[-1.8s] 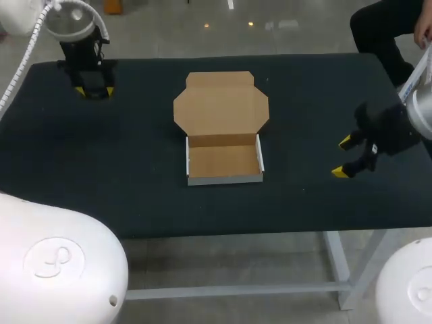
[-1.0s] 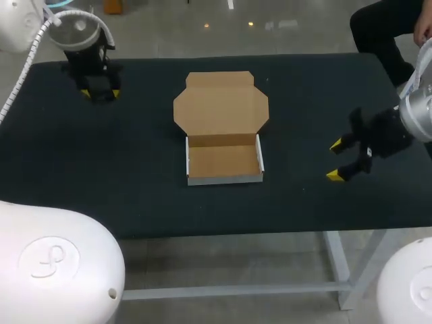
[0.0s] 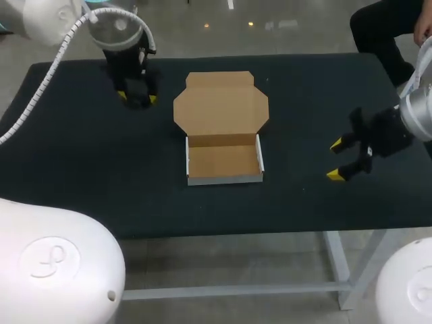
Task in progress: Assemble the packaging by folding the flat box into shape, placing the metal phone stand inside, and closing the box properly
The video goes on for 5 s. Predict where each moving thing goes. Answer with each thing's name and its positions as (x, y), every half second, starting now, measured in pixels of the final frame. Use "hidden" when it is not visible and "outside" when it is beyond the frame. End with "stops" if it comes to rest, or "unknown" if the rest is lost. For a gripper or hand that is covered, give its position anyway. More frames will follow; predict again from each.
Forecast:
dark metal phone stand: (137, 95) (151, 106) (175, 126) (196, 135) (212, 144) (215, 149) (218, 153) (220, 157) (221, 160) stops
robot's left gripper: (138, 94) (152, 105) (177, 124) (195, 133) (214, 143) (221, 147) (222, 152) (221, 156) (222, 158) (222, 158) (219, 153)

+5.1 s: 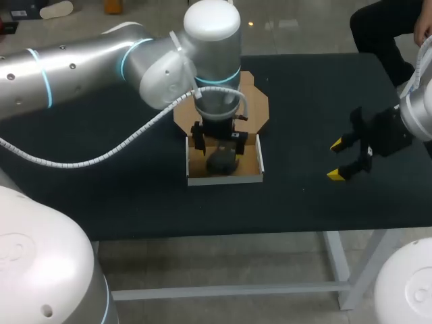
cardboard box: (222, 128) (222, 128) (222, 128) (222, 128) (222, 128) (222, 129) (222, 134) (223, 138) (224, 142) stops
dark metal phone stand: (223, 160) (223, 160) (223, 160) (223, 160) (223, 161) (223, 162) (224, 167) (225, 171) (226, 176) stops
robot's left gripper: (219, 152) (221, 150) (220, 150) (220, 161) (223, 168) (225, 173) (226, 178) (227, 184) (228, 191) (229, 193) (231, 182)

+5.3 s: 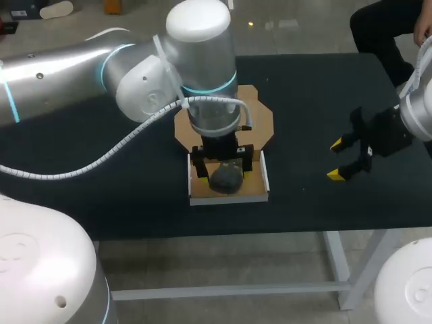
robot's left gripper: (225, 175) (196, 168) (177, 160) (157, 146) (154, 137) (150, 130) (144, 127) (148, 124) (151, 122) (160, 120) (168, 120)
robot's right gripper: (336, 160) (336, 160) (336, 160) (336, 160) (336, 160) (336, 160) (336, 158) (331, 144) (325, 125) (316, 113) (309, 106)

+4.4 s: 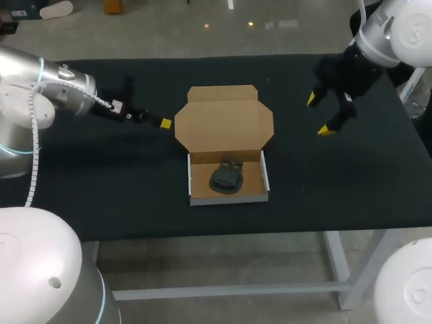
robot's left gripper: (158, 120) (166, 120) (179, 123) (185, 125) (189, 126) (192, 126) (194, 125) (194, 126) (192, 126) (192, 127) (192, 131)
robot's right gripper: (318, 115) (310, 107) (303, 104) (299, 102) (295, 100) (293, 100) (292, 100) (291, 100) (289, 97) (284, 92) (278, 87)

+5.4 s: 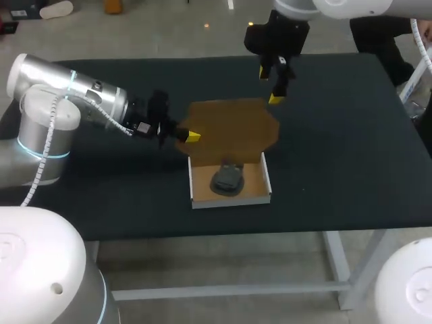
robot's right gripper: (269, 85) (265, 87) (264, 86) (263, 86) (262, 84) (256, 76) (239, 80) (228, 88) (229, 95) (230, 100) (231, 105)

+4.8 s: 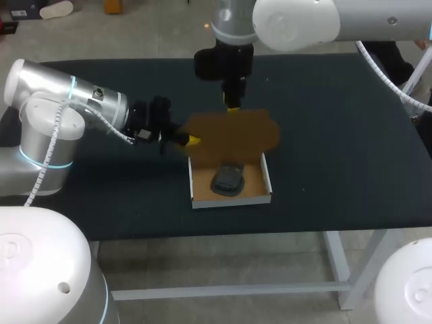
robot's right gripper: (230, 103) (230, 106) (231, 109) (232, 113) (230, 116) (228, 118) (226, 120) (224, 119) (230, 103) (234, 99) (244, 99)

